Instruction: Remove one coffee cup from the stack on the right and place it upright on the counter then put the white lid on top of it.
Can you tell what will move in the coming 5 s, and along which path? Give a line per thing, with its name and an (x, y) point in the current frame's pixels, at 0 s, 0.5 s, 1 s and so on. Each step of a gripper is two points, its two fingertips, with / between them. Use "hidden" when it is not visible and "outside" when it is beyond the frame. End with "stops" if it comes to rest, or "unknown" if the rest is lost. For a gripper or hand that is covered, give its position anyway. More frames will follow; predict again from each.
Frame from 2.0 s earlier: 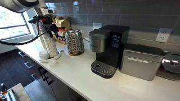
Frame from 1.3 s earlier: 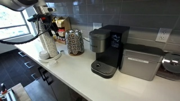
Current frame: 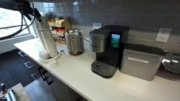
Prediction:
gripper: (41, 22)/(32, 20) (42, 21)/(32, 20) (44, 20)/(35, 19) (47, 21)/(38, 19) (49, 20)/(41, 19) (49, 19)/(43, 18) (49, 19)/(43, 17) (49, 18)/(43, 17) stops

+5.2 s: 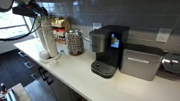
patterned paper coffee cup: (45, 20) (45, 11) (43, 5) (42, 13) (42, 23) (44, 28) (45, 33) (50, 45) (55, 54) (60, 59) (62, 61)
gripper: (48, 15)/(41, 14) (46, 6)/(40, 5) outside (44, 4)/(38, 6) (47, 22)/(41, 24) (49, 26)/(43, 28) (50, 27)/(43, 28) (55, 43)/(49, 44) (61, 51)/(56, 51) (65, 55)/(60, 55) (67, 57)/(62, 56)

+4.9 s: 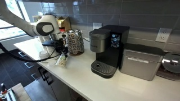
patterned paper coffee cup: (62, 61) (64, 63) (64, 63) (64, 63) (64, 63) (65, 63) (65, 63) (65, 61) (66, 60) (66, 59) (65, 59)
gripper: (67, 57)/(62, 56) (68, 57)/(62, 57) (68, 55)/(63, 55) (65, 56)/(61, 54) (61, 61)/(59, 55) (61, 64)/(60, 57) (63, 62)/(63, 54) (64, 59)/(63, 56) (65, 57)/(64, 57) (65, 56)/(64, 56) (64, 56)/(63, 56)

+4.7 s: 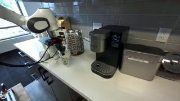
patterned paper coffee cup: (65, 58) (66, 60) (66, 61) stops
gripper: (64, 55)/(63, 55) (64, 57)/(63, 57) (65, 57)/(62, 57) (63, 51)/(56, 51) (54, 51)/(47, 51) (54, 51)/(46, 51) (51, 54)/(43, 54) (52, 56)/(44, 55) (53, 59)/(45, 59) (53, 62)/(45, 62) (54, 63)/(45, 63)

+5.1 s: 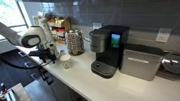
white plastic lid: (53, 63) (53, 63) (53, 63) (53, 63) (53, 63) (53, 63) (54, 63) (55, 63) (55, 63) (56, 62) (55, 59)
gripper: (54, 63)/(46, 63) (55, 63)/(47, 63) (56, 63)/(48, 63) (57, 63)/(48, 63) (57, 63)/(49, 63) (58, 63)/(50, 63) (58, 63)/(50, 63) (58, 63)/(51, 63) (59, 63)/(53, 63) (59, 61)/(53, 61) (58, 59)/(53, 59)

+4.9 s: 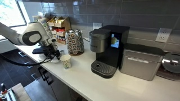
white plastic lid: (55, 60) (54, 58) (54, 54) (57, 54) (60, 53) (61, 54) (62, 55) (63, 56) stops
gripper: (59, 59)/(53, 60) (58, 57)/(52, 58) (58, 54)/(52, 55) (61, 52)/(55, 53) (64, 52)/(58, 53) (65, 54)/(59, 54) (66, 55)/(60, 55) (67, 55)/(61, 56) stops

